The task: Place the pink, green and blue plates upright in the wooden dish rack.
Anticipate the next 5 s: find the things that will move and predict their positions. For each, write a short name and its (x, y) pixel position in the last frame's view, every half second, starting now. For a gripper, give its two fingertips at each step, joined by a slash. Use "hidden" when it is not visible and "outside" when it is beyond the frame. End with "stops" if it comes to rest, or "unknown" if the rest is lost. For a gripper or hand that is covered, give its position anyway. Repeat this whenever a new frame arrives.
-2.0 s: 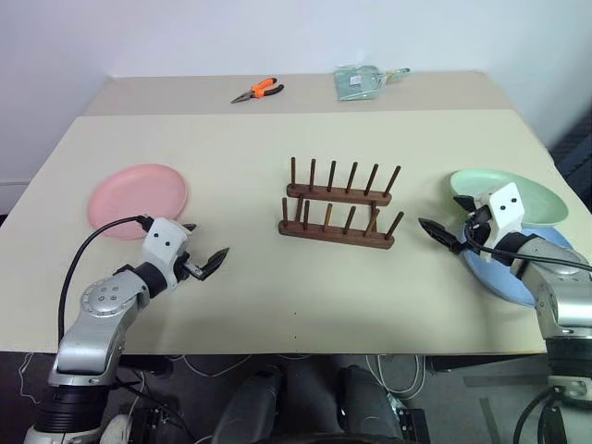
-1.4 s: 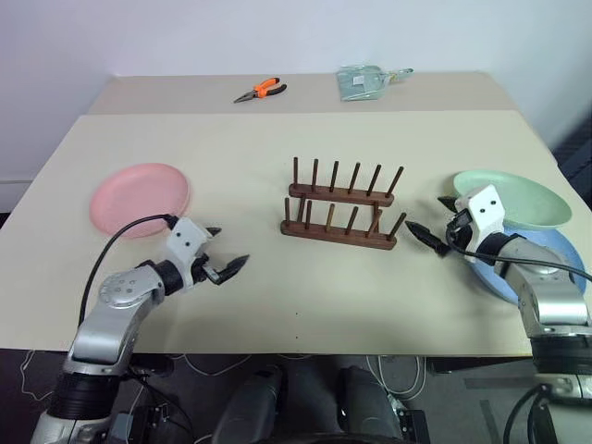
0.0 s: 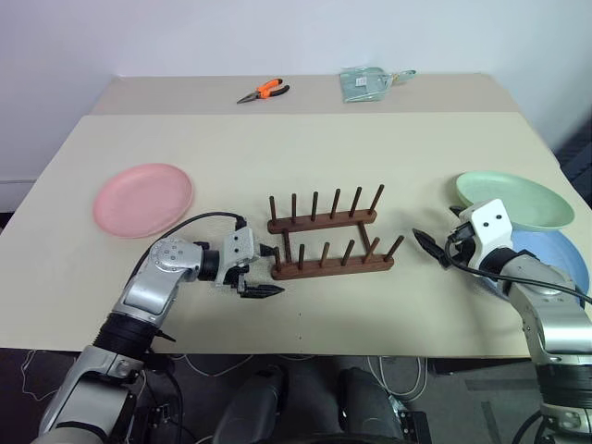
wooden dish rack: (328, 239) (327, 240) (330, 219) (330, 206) (325, 206) stops
pink plate: (142, 201) (142, 201) (150, 199) (150, 199) (143, 200) (142, 200) (181, 155) (267, 93) (340, 76) (379, 75) (379, 127)
left gripper: (278, 251)/(285, 290) (262, 300)/(263, 303) (292, 258)/(294, 260) (274, 232)/(276, 235) (125, 195)/(132, 177) (114, 216)/(120, 216) (136, 169)/(141, 174) (158, 99)/(171, 103) (145, 87)/(174, 90) (162, 131)/(194, 138) (223, 193)/(246, 209)
right gripper: (413, 229)/(450, 207) (410, 274)/(412, 270) (363, 253)/(365, 249) (365, 241)/(369, 238) (337, 262)/(353, 231) (326, 265)/(344, 227) (326, 236)/(344, 189) (322, 182)/(341, 141) (347, 148)/(364, 128) (367, 131)/(387, 124) (374, 148)/(396, 139)

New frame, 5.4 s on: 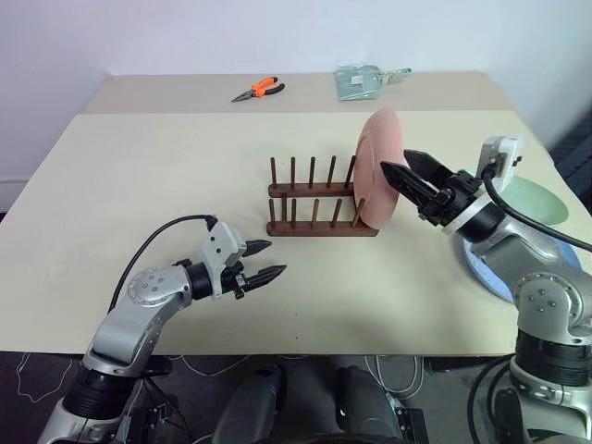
green plate: (510, 198) (508, 196) (511, 181) (440, 154) (351, 124) (344, 131) (346, 143) (332, 163) (334, 168) (328, 167) (328, 167)
blue plate: (523, 261) (522, 259) (521, 258) (521, 257) (522, 256) (520, 254) (520, 254) (520, 254) (526, 258) (520, 254) (527, 215)
left gripper: (272, 242)/(287, 266) (286, 245)/(300, 270) (293, 250)/(306, 275) (277, 239)/(292, 262) (256, 224)/(273, 245) (254, 223)/(272, 243) (257, 224)/(273, 246) (259, 227)/(275, 248) (265, 230)/(282, 250) (283, 234)/(299, 256) (287, 234)/(302, 256)
right gripper: (380, 162)/(403, 151) (460, 212)/(481, 188) (497, 207)/(507, 193) (435, 169)/(444, 162) (352, 127)/(364, 125) (339, 130)/(352, 129) (338, 139)/(353, 137) (325, 125)/(363, 117) (449, 122)/(506, 109) (435, 249)/(465, 240) (476, 214)/(484, 208)

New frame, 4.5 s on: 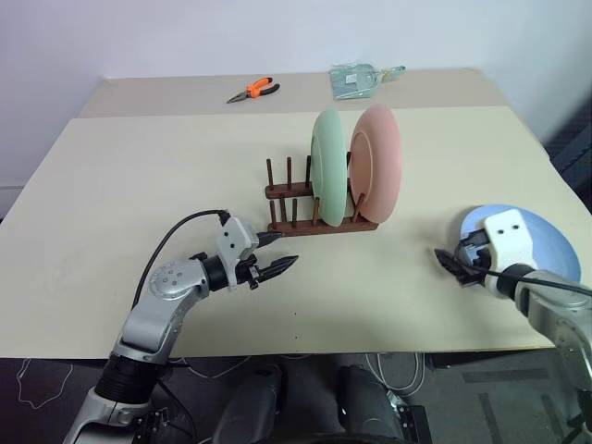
pink plate: (376, 164) (376, 164) (371, 163) (366, 162) (364, 162) (364, 162) (371, 162) (381, 163) (391, 164) stops
green plate: (328, 167) (328, 167) (323, 167) (318, 167) (316, 166) (315, 166) (322, 168) (334, 170) (346, 173) (337, 171) (328, 168)
blue plate: (520, 254) (527, 215) (424, 179) (320, 144) (276, 128) (273, 125) (270, 137) (273, 153) (275, 169) stops
left gripper: (283, 234)/(299, 256) (287, 234)/(302, 256) (265, 235)/(281, 255) (243, 236)/(260, 255) (235, 237)/(253, 256) (237, 238)/(254, 256) (241, 240)/(258, 258) (247, 241)/(264, 260) (253, 243)/(270, 263) (276, 244)/(292, 268) (285, 244)/(301, 269)
right gripper: (435, 249)/(465, 240) (476, 214)/(484, 208) (394, 161)/(402, 157) (311, 107)/(321, 106) (274, 85)/(285, 85) (269, 80)/(280, 80) (292, 104)/(302, 102) (335, 143)/(344, 137) (379, 182)/(386, 172) (388, 183)/(390, 177) (396, 168)/(398, 162)

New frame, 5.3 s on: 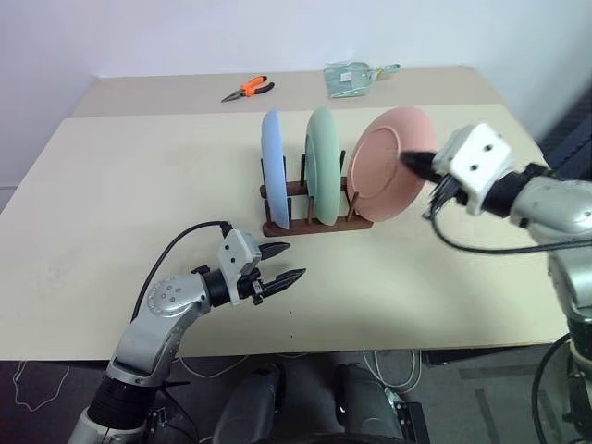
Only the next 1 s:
pink plate: (391, 164) (381, 163) (368, 163)
left gripper: (290, 244)/(306, 269) (281, 243)/(297, 266) (269, 241)/(286, 262)
right gripper: (401, 158)/(403, 153) (428, 145)/(431, 140) (419, 166)/(423, 161)

